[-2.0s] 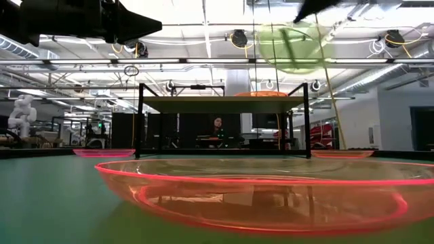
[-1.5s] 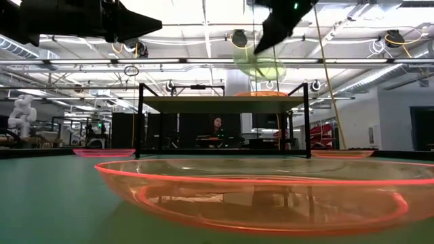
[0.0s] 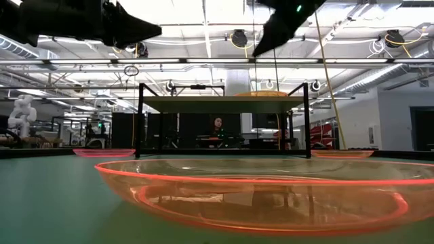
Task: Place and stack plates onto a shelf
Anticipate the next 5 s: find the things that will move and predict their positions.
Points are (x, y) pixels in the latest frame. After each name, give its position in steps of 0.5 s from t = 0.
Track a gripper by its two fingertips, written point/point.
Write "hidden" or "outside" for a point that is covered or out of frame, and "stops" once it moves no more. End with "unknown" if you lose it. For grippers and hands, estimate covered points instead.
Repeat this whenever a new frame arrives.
pink translucent plate: (104, 152) (104, 152) (104, 152) (104, 152) (104, 152) (104, 152) (98, 150) (93, 140) (110, 98) (164, 36) (223, 29)
robot's left gripper: (162, 31)/(162, 30) (134, 85)/(135, 86) (115, 118)/(116, 120) (103, 146)/(104, 149) (103, 142)/(104, 148) (110, 145)/(113, 152) (100, 152)/(102, 158) (96, 155)/(96, 155) (113, 89)/(113, 89) (173, 20)/(173, 20) (223, 30)/(223, 30)
robot's right gripper: (253, 52)/(256, 50) (264, 6)/(264, 9) (268, 37)/(267, 37) (271, 45)/(270, 45) (271, 45)/(270, 45) (271, 45)/(270, 45) (270, 44)/(269, 43) (270, 43)/(269, 43) (270, 43)/(269, 43) (293, 34)/(296, 32) (320, 25)/(323, 28)

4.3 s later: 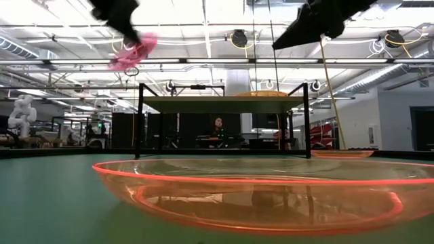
pink translucent plate: (134, 53) (204, 22) (246, 41) (262, 62) (262, 79) (262, 93) stops
robot's left gripper: (142, 44)/(142, 44) (206, 25)/(206, 25) (254, 31)/(254, 31) (261, 60)/(261, 61) (257, 69)/(257, 69) (257, 66)/(258, 69) (219, 24)/(219, 26) (175, 11)/(176, 9) (157, 27)/(158, 24) (157, 32)/(157, 29) (157, 32)/(157, 29)
robot's right gripper: (275, 46)/(275, 45) (314, 24)/(317, 26) (324, 22)/(325, 26) (323, 22)/(325, 26) (323, 20)/(324, 24) (323, 20)/(324, 24) (323, 23)/(324, 27) (324, 31)/(325, 33) (318, 49)/(319, 51) (315, 70)/(315, 70) (347, 117)/(349, 113)

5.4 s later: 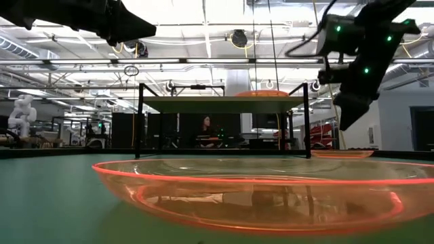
orange translucent plate: (342, 154) (342, 154) (342, 154) (344, 149) (338, 133) (294, 105) (249, 76) (208, 72) (198, 89) (197, 92) (197, 93)
robot's right gripper: (341, 126)/(344, 121) (344, 142)/(349, 134) (349, 154)/(355, 147) (350, 151)/(350, 151) (322, 103)/(322, 103) (297, 46)/(297, 46) (238, 34)/(238, 34) (196, 62)/(196, 62) (187, 82)/(187, 82) (185, 84)/(186, 84) (202, 41)/(204, 41)

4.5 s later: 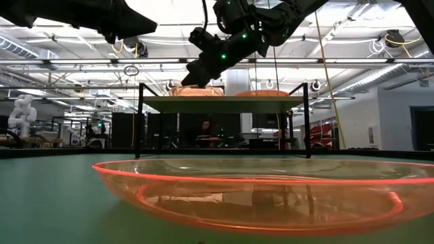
orange translucent plate: (269, 193) (269, 193) (269, 193) (269, 193) (269, 193) (269, 193) (269, 193) (265, 176) (254, 133) (243, 89) (252, 67)
robot's left gripper: (157, 28)/(158, 25) (155, 34)/(155, 30) (169, 36)/(167, 33) (172, 80)/(164, 77) (200, 77)/(197, 64) (188, 118)/(189, 107) (169, 142)/(169, 129) (166, 171)/(168, 159) (183, 171)/(186, 159) (188, 166)/(188, 165) (210, 94)/(211, 94)
robot's right gripper: (185, 84)/(186, 84) (202, 41)/(204, 41) (252, 10)/(253, 13) outside outside outside outside outside outside stops

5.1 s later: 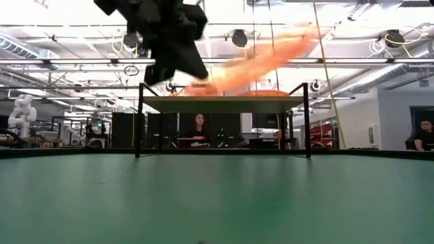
orange translucent plate: (254, 63) (212, 61) (202, 68) (199, 78) (197, 88) (197, 92) stops
robot's left gripper: (206, 77)/(206, 77) (183, 64)/(183, 64) (170, 78)/(170, 78) (172, 77)/(173, 76) (174, 76)/(175, 73) (177, 69)/(179, 65) (172, 4)/outside outside (150, 5)/(148, 3) (133, 18)/(129, 21) (137, 8)/(134, 11)
robot's right gripper: outside outside outside outside outside outside outside outside (311, 12)/(304, 18) (424, 63)/(396, 69) outside

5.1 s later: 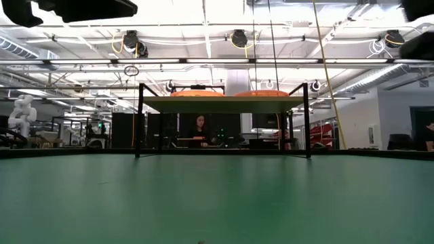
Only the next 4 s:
pink translucent plate: hidden hidden hidden hidden (253, 52) (215, 60) (195, 81) (195, 89) (195, 90)
robot's left gripper: (138, 9)/(135, 11) (141, 12)/(138, 13) (144, 15)/(141, 16) (146, 18)/(144, 19) (154, 27)/(152, 28) (159, 33)/(158, 34) stops
robot's right gripper: outside outside outside outside (265, 53)/(265, 53) (229, 52)/(229, 52) (213, 81)/(213, 82) (208, 48)/(213, 54) (201, 50)/(204, 53)

